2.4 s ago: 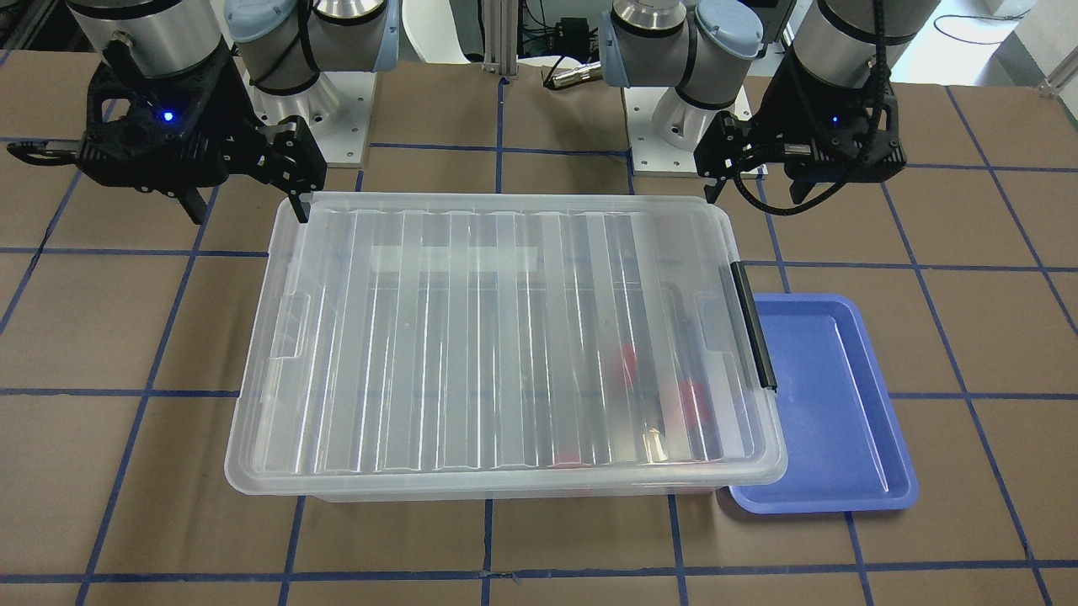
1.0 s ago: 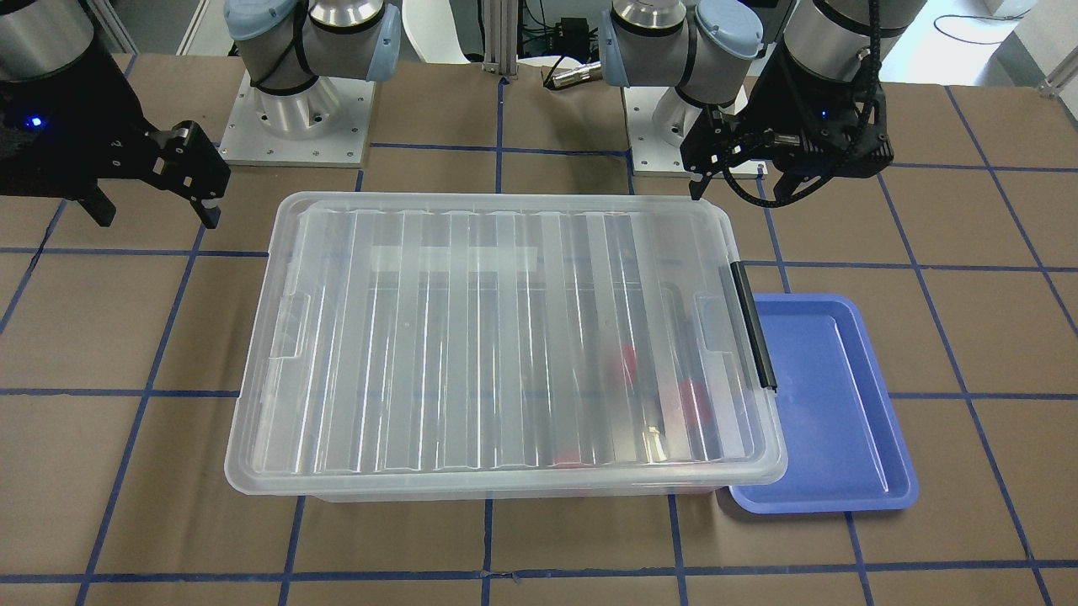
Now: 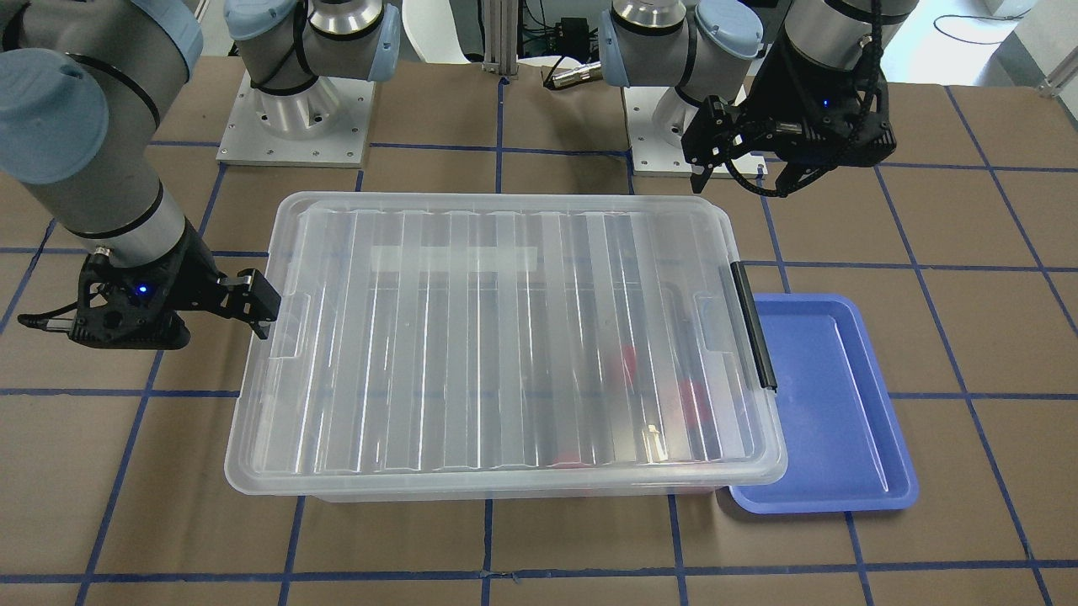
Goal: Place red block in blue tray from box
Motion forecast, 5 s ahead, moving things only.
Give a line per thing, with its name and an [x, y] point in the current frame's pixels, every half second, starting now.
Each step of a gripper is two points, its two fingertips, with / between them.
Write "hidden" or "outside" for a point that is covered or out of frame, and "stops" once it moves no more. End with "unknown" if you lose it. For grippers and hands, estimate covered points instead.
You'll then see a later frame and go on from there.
clear plastic box lid: [505, 337] [505, 337] [505, 337] [494, 337] [463, 337] [421, 337] [378, 335] [344, 333] [330, 332] [317, 331] [308, 330]
robot's left gripper: [774, 193]/[697, 189] [780, 186]/[703, 183] [781, 193]/[705, 190] [781, 193]/[705, 190] [783, 191]/[707, 188] [783, 189]/[707, 187] [781, 199]/[705, 198] [766, 224]/[694, 223] [715, 263]/[659, 259] [688, 291]/[644, 286] [668, 321]/[628, 316]
robot's right gripper: [262, 331]/[183, 330] [273, 339]/[196, 339] [275, 344]/[200, 345] [265, 346]/[188, 347] [234, 348]/[157, 350] [187, 346]/[109, 348] [134, 341]/[55, 342] [90, 336]/[10, 335] [60, 329]/outside [55, 325]/outside [30, 308]/outside

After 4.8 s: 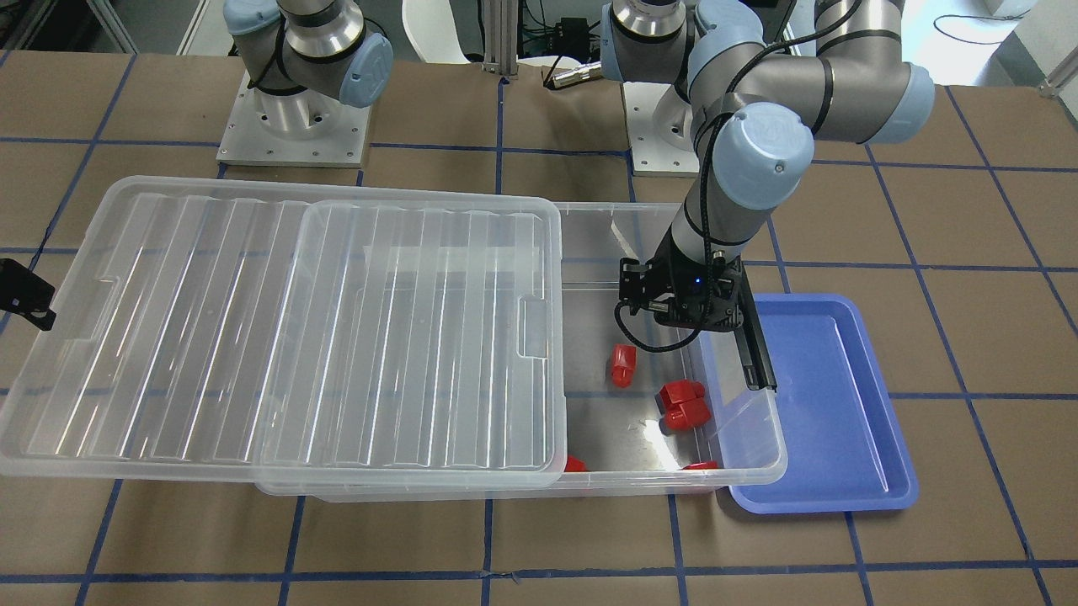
red block: [623, 365] [623, 365] [623, 365] [623, 365] [639, 352] [655, 339] [691, 340] [749, 358] [807, 377] [832, 389] [812, 392]
robot's left gripper: [674, 315]/[632, 310] [657, 336]/[618, 331] [648, 354]/[610, 349] [643, 359]/[606, 354] [634, 366]/[613, 362] [649, 359]/[626, 355] [729, 306]/[702, 303] [865, 312]/[839, 311] [865, 357]/[842, 357] [832, 379]/[812, 379] [815, 380]/[796, 380]
robot's right gripper: [43, 321]/outside outside [46, 183]/outside [222, 214]/[126, 207] [290, 232]/[197, 227] [293, 234]/[200, 230] [292, 235]/[199, 230] [270, 237]/[174, 234] [99, 227]/outside outside [5, 243]/outside

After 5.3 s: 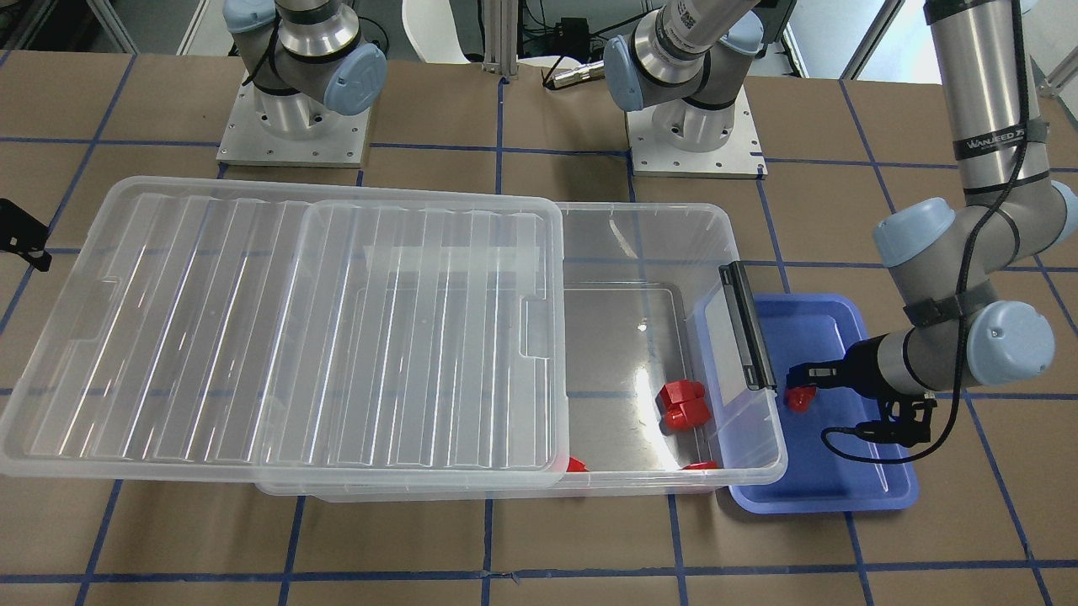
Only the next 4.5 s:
clear plastic box lid: [308, 330] [308, 330] [325, 332] [352, 336] [392, 337] [434, 337] [467, 337] [499, 337] stops
robot's left gripper: [816, 381]/[792, 381] [853, 384]/[799, 384] [911, 356]/[844, 357] [858, 267]/[777, 266] [769, 214]/[688, 213] [762, 199]/[682, 193] [766, 186]/[689, 182] stops
robot's right gripper: [40, 263]/outside [59, 274]/outside [72, 282]/outside [103, 293]/[29, 294] [148, 303]/[73, 301] [199, 314]/[124, 310] [237, 315]/[162, 312] [253, 313]/[177, 313] [223, 317]/[142, 316] [195, 243]/[103, 240]

